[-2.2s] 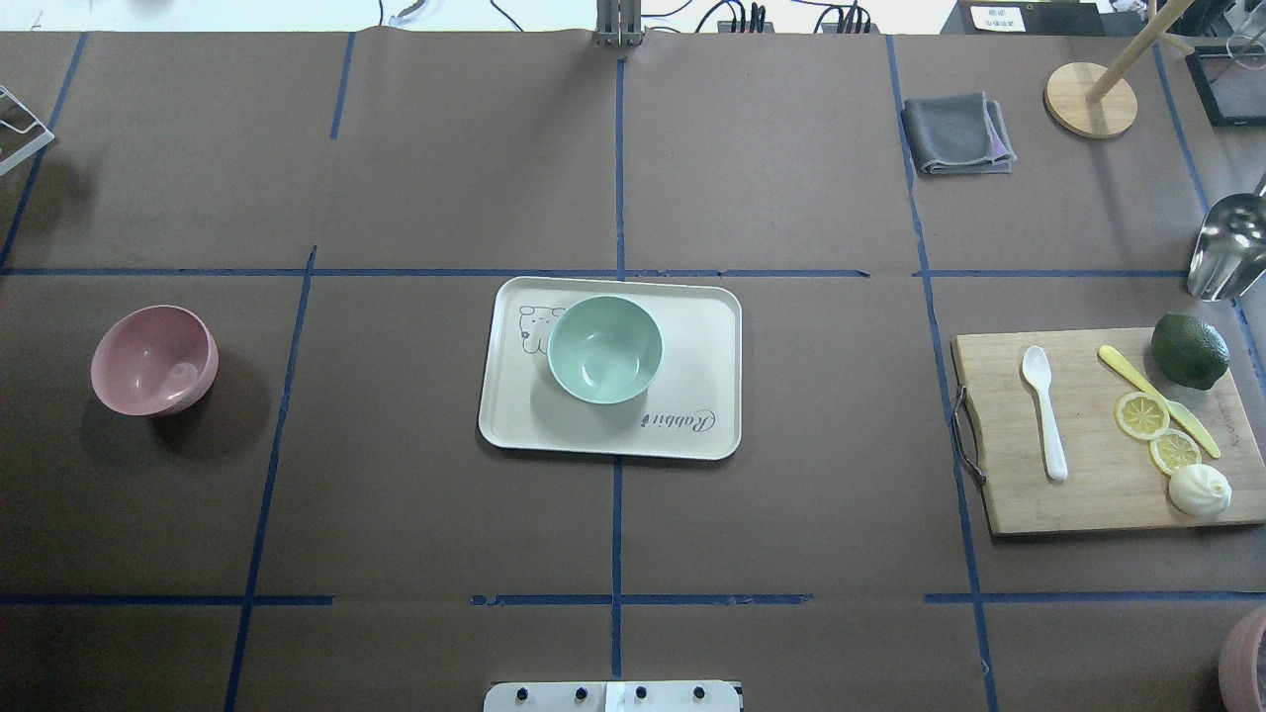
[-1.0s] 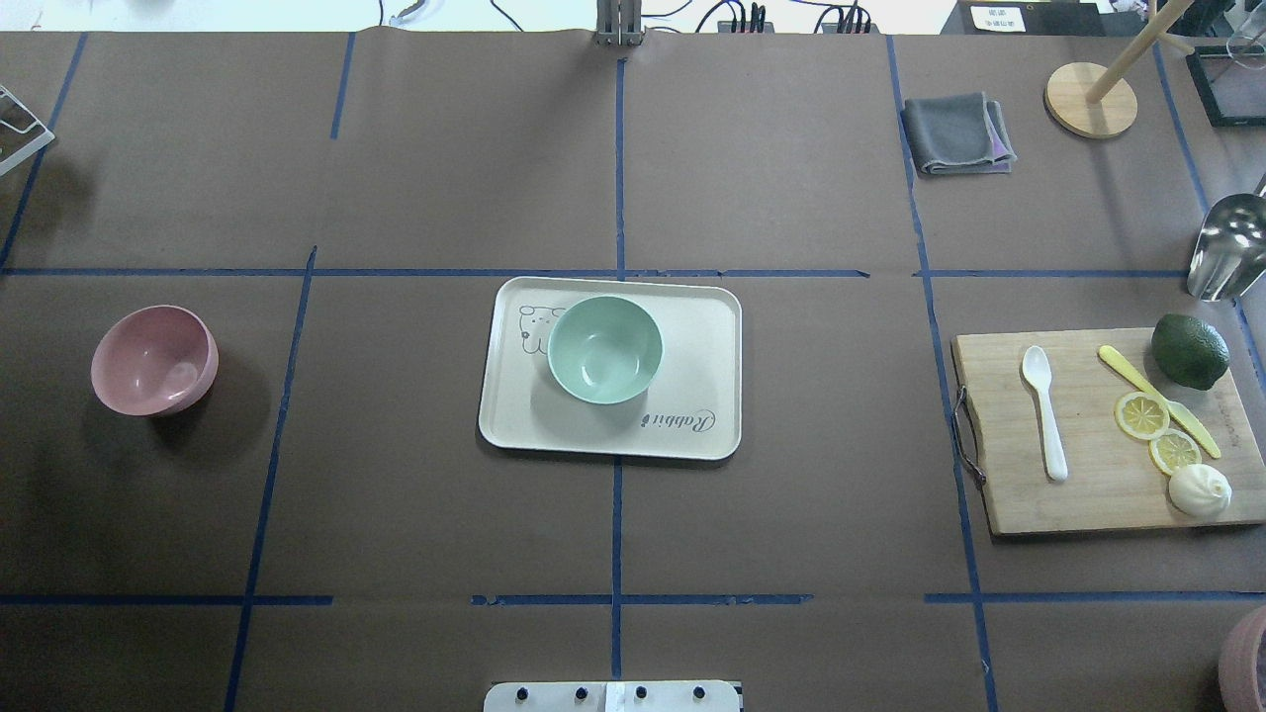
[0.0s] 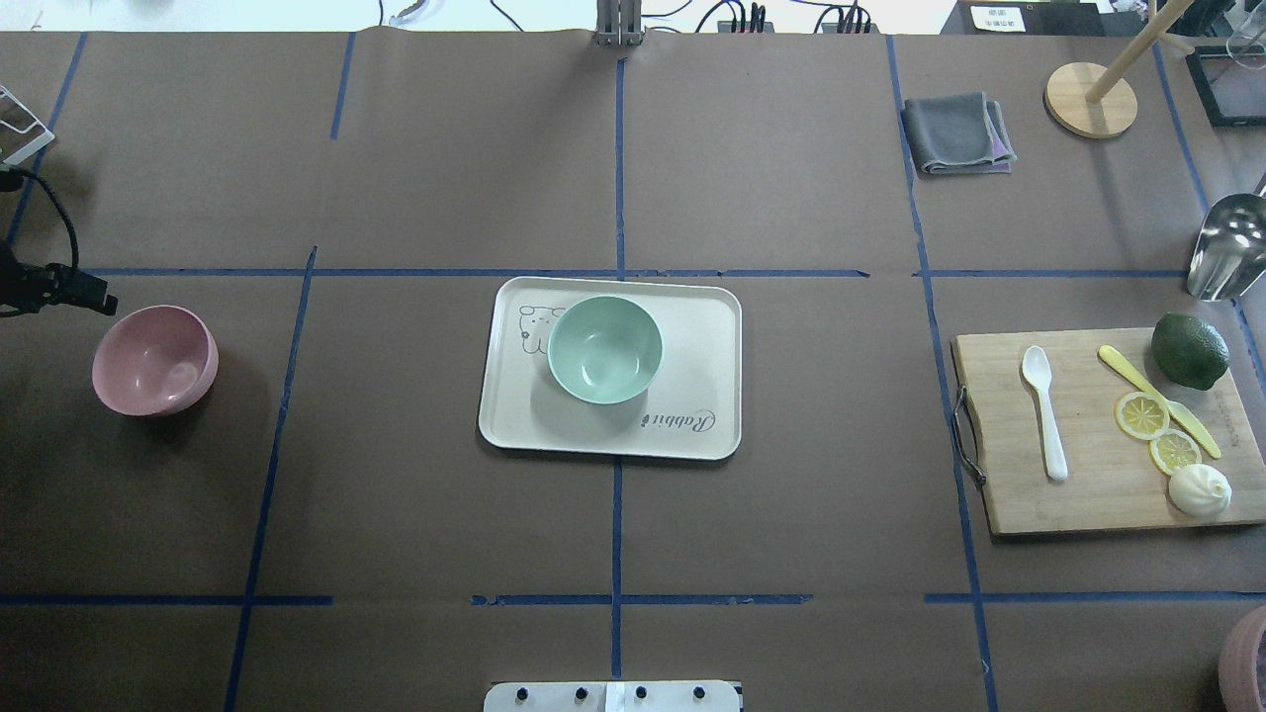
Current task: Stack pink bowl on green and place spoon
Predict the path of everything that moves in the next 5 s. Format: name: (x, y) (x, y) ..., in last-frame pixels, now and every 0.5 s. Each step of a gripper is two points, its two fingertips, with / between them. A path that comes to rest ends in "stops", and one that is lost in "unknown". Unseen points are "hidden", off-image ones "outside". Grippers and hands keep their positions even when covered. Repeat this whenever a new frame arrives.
pink bowl: (154, 360) (189, 337) (225, 314) (282, 281) (478, 277) (576, 308) (599, 325) (601, 335) stops
robot's left gripper: (51, 318)/(121, 320) (86, 350)/(138, 353) (132, 358)/(134, 358) (226, 290)/(229, 289) (432, 294)/(435, 293) (535, 331)/(538, 330) (547, 346)/(550, 346) (552, 349)/(556, 348) (545, 352)/(556, 350) (534, 344)/(558, 338) (380, 293)/(460, 287)

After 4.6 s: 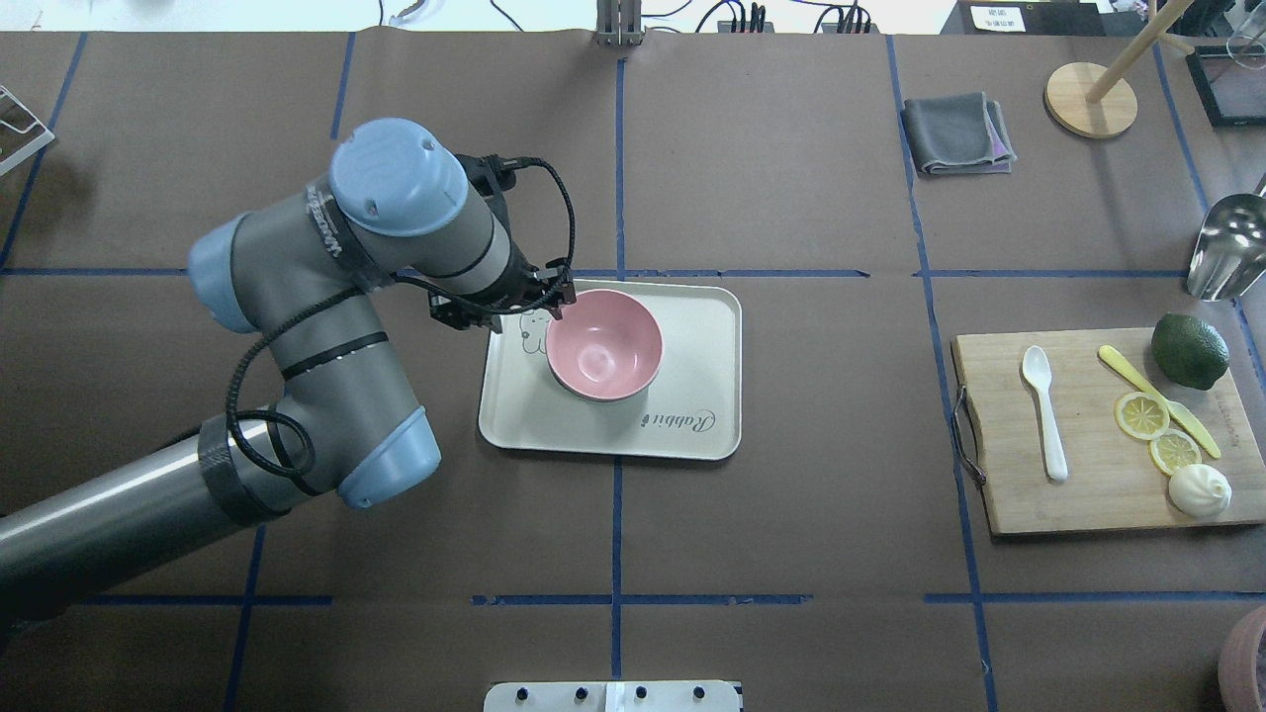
robot's left gripper: (510, 331)/(553, 321) (308, 278)/(391, 277) outside/(67, 249) outside outside stops
robot's right gripper: outside outside (1213, 250)/outside (1085, 265)/(1168, 267) (1039, 352)/(1116, 353) (1016, 404)/(1085, 409) (1028, 417)/(1083, 416) (1029, 419)/(1073, 418) (1031, 420)/(1069, 420) stops

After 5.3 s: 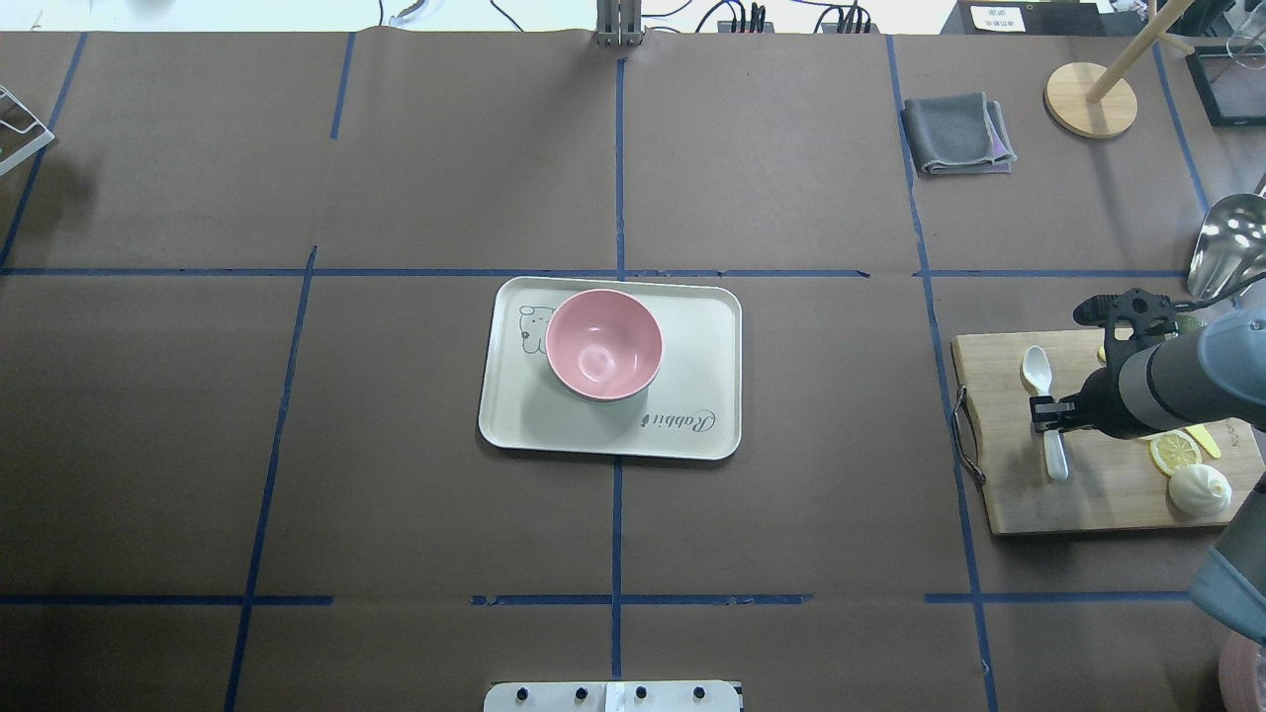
white plastic spoon: (1044, 409) (1044, 409) (1037, 404) (951, 370) (827, 360) (702, 369) (666, 369) (637, 368) (619, 368) stops
robot's right gripper: (1037, 425)/(1056, 425) (1038, 426)/(1053, 426) (1030, 421)/(1045, 421) (947, 387)/(961, 384) (817, 376)/(831, 370) (701, 391)/(715, 383) (618, 380)/(631, 371) (605, 395)/(625, 382) (594, 390)/(661, 350) (756, 227)/(831, 205) (1058, 139)/(1126, 109)

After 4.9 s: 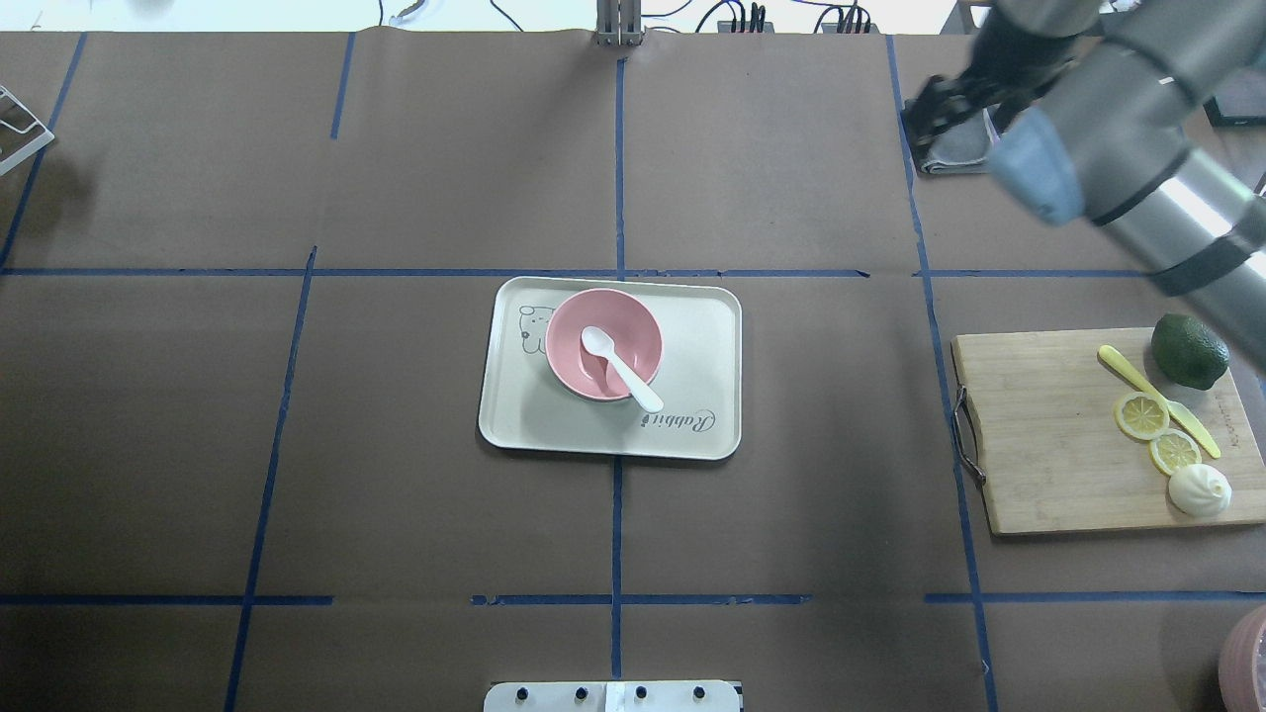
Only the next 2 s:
robot's right gripper: (1011, 141)/(1081, 113) outside outside outside outside

